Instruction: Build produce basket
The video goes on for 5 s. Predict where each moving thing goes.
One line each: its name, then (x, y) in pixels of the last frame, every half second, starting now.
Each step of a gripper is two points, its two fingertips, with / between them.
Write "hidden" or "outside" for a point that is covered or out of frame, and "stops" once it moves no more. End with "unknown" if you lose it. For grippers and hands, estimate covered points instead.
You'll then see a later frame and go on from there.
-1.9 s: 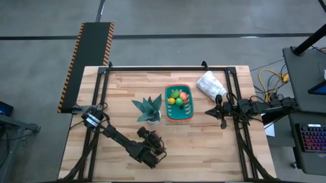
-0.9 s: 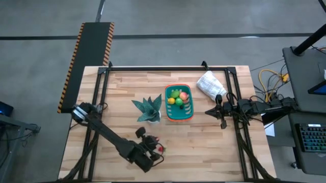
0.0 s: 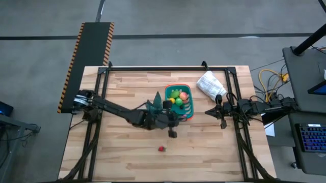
small pink fruit: (184, 118) (187, 105) (181, 84) (180, 91) (181, 91) hidden hidden hidden (170, 97) stops
robot's left gripper: (184, 114)/(184, 115) (188, 102)/(188, 103) (178, 79)/(178, 80) (181, 88)/(181, 88) (178, 91)/(178, 92) (174, 92)/(174, 92) (173, 91)/(173, 93) (180, 84)/(180, 91) (174, 90)/(174, 99) (158, 126)/(159, 137) (155, 144)/(157, 153)

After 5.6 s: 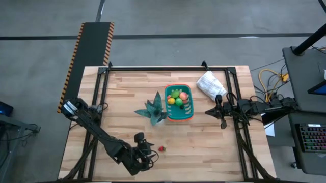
red strawberry: (162, 149) (162, 149) (162, 149) (162, 149) (163, 150) (161, 142) (154, 115) (157, 86) (176, 74) (177, 81) (178, 87)
robot's left gripper: (155, 146)/(156, 154) (160, 144)/(161, 152) (162, 146)/(163, 154) (163, 147)/(164, 154) (164, 149)/(164, 153) (165, 145)/(164, 149) (154, 110)/(154, 115) (157, 83)/(156, 87) (176, 72)/(175, 76) (185, 81)/(184, 84) (180, 88)/(179, 91)

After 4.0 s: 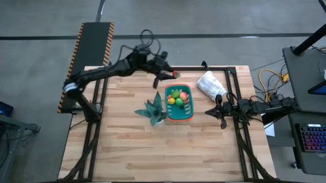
red strawberry: (176, 74) (177, 81) (178, 87) (177, 91) (176, 94) stops
robot's left gripper: (176, 72)/(175, 76) (185, 81)/(184, 84) (180, 88)/(179, 91) (176, 89)/(175, 93) (178, 89)/(176, 94) (185, 82)/(184, 87) (173, 98)/(173, 99) (138, 93)/(139, 95) (126, 98)/(126, 99) (130, 106)/(130, 108) (126, 106)/(127, 107)

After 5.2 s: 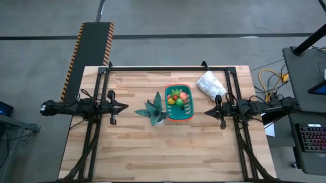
robot's right gripper: (204, 113)/(204, 113) (204, 113)/(204, 113) (204, 113)/(204, 113) (206, 104)/(206, 104) (207, 112)/(207, 112) stops

